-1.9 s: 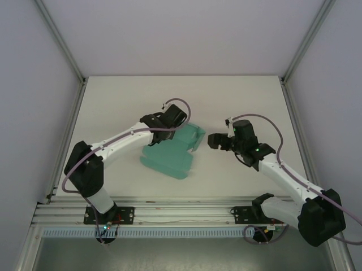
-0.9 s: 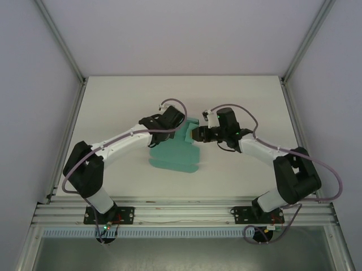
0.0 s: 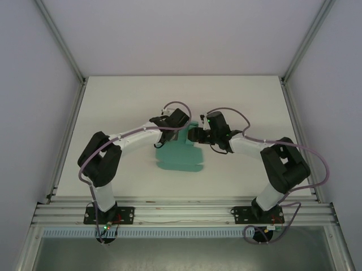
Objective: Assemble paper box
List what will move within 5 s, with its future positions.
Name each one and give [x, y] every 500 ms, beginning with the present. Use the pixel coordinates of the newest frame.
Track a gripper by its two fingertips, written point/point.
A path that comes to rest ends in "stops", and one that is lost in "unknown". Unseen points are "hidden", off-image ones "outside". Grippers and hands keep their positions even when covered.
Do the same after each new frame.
green paper box: [180, 145] [186, 147] [193, 145] [190, 146] [187, 148] [178, 156] [172, 162] [177, 155] [180, 151] stops
robot's left gripper: [167, 130]/[168, 130] [172, 133]/[173, 133] [177, 132]/[178, 132] [177, 131]/[178, 131] [175, 132]/[176, 132] [177, 137]/[177, 138] [177, 144]/[178, 145] [177, 138]/[180, 147] [180, 133]/[183, 142] [179, 136]/[182, 142] [178, 137]/[178, 138]
robot's right gripper: [186, 136]/[193, 135] [194, 135]/[197, 134] [202, 131]/[203, 130] [202, 129]/[204, 129] [191, 129]/[205, 125] [208, 124]/[228, 121] [212, 131]/[231, 129] [213, 133]/[233, 130] [212, 135]/[231, 131] stops

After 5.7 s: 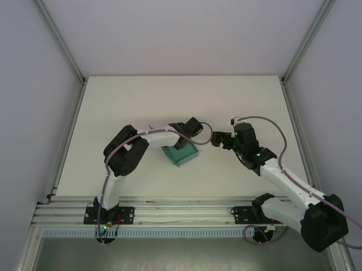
green paper box: [176, 148] [177, 148] [178, 148] [179, 148] [178, 148] [173, 145] [171, 141] [167, 122] [171, 116] [176, 118] [182, 123]
robot's left gripper: [177, 134]/[179, 138] [183, 127]/[188, 138] [168, 96]/[185, 110] [123, 129]/[143, 127] [120, 141]/[139, 136] [120, 141]/[139, 136] [123, 142]/[141, 136] [148, 127]/[161, 126] [154, 119]/[165, 121] [149, 121]/[163, 122] [117, 132]/[137, 128]
robot's right gripper: [212, 136]/[230, 132] [211, 136]/[230, 131] [210, 138]/[227, 130] [187, 132]/[188, 117] [178, 137]/[175, 128] [176, 138]/[176, 137] [177, 134]/[177, 134] [170, 118]/[171, 117] [167, 118]/[167, 118] [174, 116]/[174, 116] [193, 129]/[194, 129]

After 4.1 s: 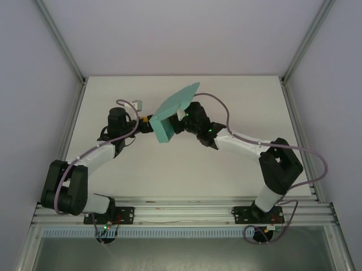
green paper box: [171, 115] [178, 119] [183, 124] [187, 130] [189, 134] [190, 134] [191, 132] stops
robot's left gripper: [153, 118]/[165, 119] [143, 122]/[159, 122] [116, 134]/[136, 129] [120, 135]/[139, 131] [124, 133]/[143, 130] [127, 133]/[146, 131] [127, 132]/[146, 130] [125, 132]/[144, 130] [126, 132]/[145, 130] [136, 128]/[154, 129] [162, 111]/[175, 120]
robot's right gripper: [167, 117]/[168, 116] [179, 116]/[180, 116] [196, 136]/[196, 136] [199, 151]/[202, 150] [196, 146]/[208, 143] [197, 146]/[204, 144] [201, 147]/[202, 147] [205, 144]/[205, 143] [202, 145]/[206, 143] [194, 137]/[208, 133] [204, 122]/[219, 109]

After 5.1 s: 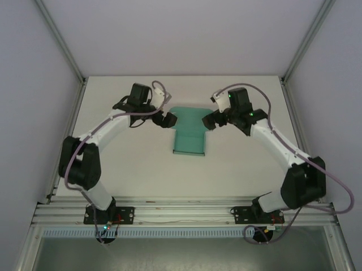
green paper box: [191, 130] [191, 130] [192, 132] [193, 125] [194, 120] [194, 119] [193, 125] [193, 130] stops
robot's left gripper: [165, 109]/[177, 120] [173, 115]/[176, 120] [177, 119]/[178, 120] [179, 113]/[179, 113] [180, 106]/[181, 106] [183, 108]/[183, 108] [182, 122]/[186, 122] [172, 119]/[189, 119] [165, 114]/[183, 111] [174, 129]/[185, 125] [177, 133]/[186, 130]
robot's right gripper: [203, 120]/[217, 106] [204, 122]/[207, 116] [206, 120]/[207, 119] [207, 115]/[207, 115] [205, 109]/[205, 109] [204, 112]/[204, 112] [205, 121]/[205, 121] [205, 125]/[205, 125] [203, 127]/[203, 127] [202, 132]/[203, 132] [201, 144]/[210, 140]

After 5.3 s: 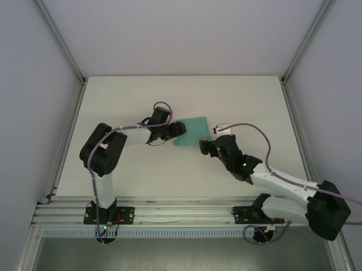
robot's left gripper: [177, 133]/[186, 130] [178, 131]/[183, 129] [177, 131]/[180, 130] [177, 131]/[179, 130] [176, 132]/[178, 130] [172, 126]/[182, 123] [188, 121]/[195, 141] [181, 128]/[184, 149] [180, 129]/[183, 146] [181, 133]/[183, 143] [180, 134]/[181, 143]
robot's right gripper: [201, 142]/[219, 134] [207, 126]/[226, 124] [198, 120]/[211, 123] [194, 122]/[204, 126] [195, 127]/[200, 129] [197, 122]/[201, 124] [200, 125]/[204, 129] [199, 129]/[202, 135] [199, 129]/[202, 136] [198, 128]/[202, 136] [204, 119]/[213, 135]

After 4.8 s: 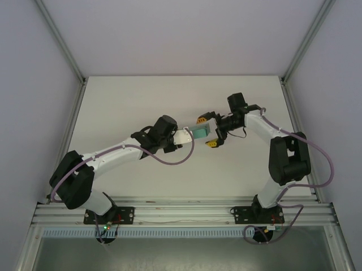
green paper box: [191, 134] [189, 138] [187, 144] stops
robot's left gripper: [181, 133]/[182, 142] [175, 138]/[177, 146] [176, 144]/[176, 152] [179, 142]/[179, 150] [179, 142]/[180, 150] [179, 142]/[180, 149] [178, 141]/[180, 149] [178, 140]/[180, 149] [180, 131]/[185, 149] [163, 128]/[176, 141] [164, 134]/[172, 140]
robot's right gripper: [196, 124]/[204, 140] [220, 108]/[236, 117] [213, 127]/[225, 115] [202, 134]/[208, 126] [202, 134]/[205, 129] [202, 134]/[203, 133] [199, 131]/[199, 131] stops

